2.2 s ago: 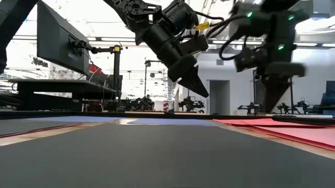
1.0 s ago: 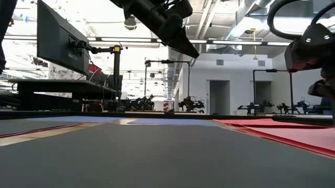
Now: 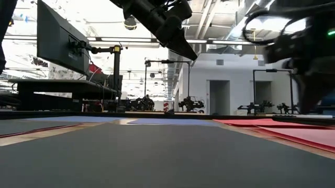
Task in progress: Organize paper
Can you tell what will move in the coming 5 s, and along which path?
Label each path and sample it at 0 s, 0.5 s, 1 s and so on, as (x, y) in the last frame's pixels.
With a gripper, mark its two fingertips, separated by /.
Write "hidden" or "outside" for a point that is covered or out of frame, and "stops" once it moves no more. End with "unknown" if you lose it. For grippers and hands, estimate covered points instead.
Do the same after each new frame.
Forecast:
light red paper sheet: (321, 135) (321, 135) (321, 135) (320, 135) (315, 135) (318, 135) (320, 135) (322, 135) stops
robot's right gripper: (305, 113)/(305, 113) (268, 114)/(268, 114) (276, 116)/(276, 116) (281, 129)/(281, 129) (273, 128)/(273, 128) (277, 129)/(277, 129) (283, 130)/(283, 130) (274, 120)/(274, 120) (278, 132)/(278, 132) (274, 128)/(274, 128) (268, 127)/(268, 127)

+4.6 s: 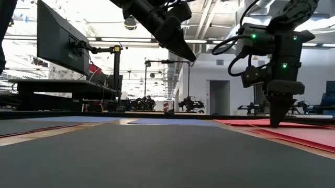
red paper sheet: (262, 122) (262, 122) (262, 122) (262, 122) (262, 122) (262, 122) (261, 121) (259, 120) (258, 122) (257, 122) (252, 122)
robot's right gripper: (273, 128)/(273, 128) (268, 127)/(268, 127) (270, 126)/(270, 126) (267, 110)/(267, 110) (255, 102)/(255, 102) (256, 116)/(256, 116) (255, 122)/(255, 122) (256, 127)/(256, 127) (260, 128)/(260, 128) (257, 127)/(257, 127) (250, 125)/(250, 125)

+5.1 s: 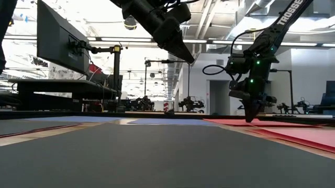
robot's left gripper: (193, 61)/(193, 61) (193, 61)/(193, 61) (193, 61)/(193, 61) (193, 62)/(193, 61) (187, 64)/(187, 64) (187, 59)/(188, 58) (161, 37)/(162, 36) (159, 36)/(160, 34) (160, 38)/(161, 36) (159, 39)/(160, 37) (158, 41)/(159, 39)
robot's right gripper: (250, 124)/(250, 124) (250, 124)/(250, 124) (248, 124)/(248, 124) (246, 120)/(246, 120) (248, 97)/(248, 97) (260, 104)/(260, 104) (262, 129)/(262, 129) (256, 127)/(256, 127) (255, 127)/(255, 127) (255, 121)/(255, 121) (312, 128)/(312, 128)

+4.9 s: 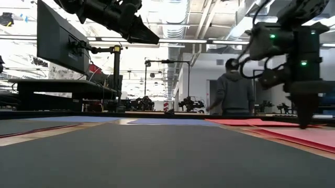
robot's left gripper: (158, 41)/(159, 39) (158, 41)/(159, 39) (158, 41)/(159, 39) (158, 41)/(159, 39) (159, 40)/(160, 37) (163, 28)/(164, 25) outside outside outside outside outside
robot's right gripper: (303, 128)/(303, 128) (300, 125)/(300, 125) (298, 125)/(298, 125) (261, 78)/(261, 78) (253, 70)/(253, 70) (234, 72)/(234, 72) (211, 55)/(211, 55) (190, 60)/(190, 60) (188, 53)/(188, 53) (187, 46)/(189, 51) (187, 46)/(189, 51)

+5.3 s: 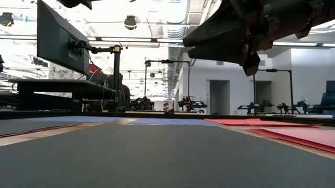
robot's left gripper: outside outside (167, 14)/(169, 10) (164, 23)/(165, 22) (163, 20)/(165, 19) (154, 28)/(153, 28) (108, 72)/(105, 73) (80, 106)/(75, 108) (90, 107)/(88, 110) (93, 108)/(90, 113) (94, 103)/(93, 107)
robot's right gripper: (187, 42)/(190, 51) (179, 36)/(190, 59) (173, 37)/(185, 59) (167, 17)/(177, 44) (167, 17)/(177, 44) (166, 16)/(176, 41) (169, 9)/(177, 37) (169, 14)/(177, 40) (169, 15)/(178, 42) (170, 19)/(178, 44) (168, 22)/(177, 47)

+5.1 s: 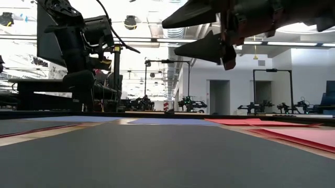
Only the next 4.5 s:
robot's left gripper: (93, 103)/(92, 108) (93, 103)/(92, 107) (88, 104)/(87, 109) (89, 105)/(88, 109) (89, 105)/(88, 109) (94, 105)/(92, 108) (94, 106)/(92, 109) (91, 109)/(88, 112) (93, 108)/(90, 111) (94, 110)/(90, 112)
robot's right gripper: (166, 25)/(176, 49) (162, 7)/(171, 36) outside/(171, 31) outside/(171, 30) (161, 6)/(170, 33) (160, 3)/(170, 29) outside/(169, 26) (159, 3)/(169, 28) outside/(169, 23) (159, 3)/(168, 26)

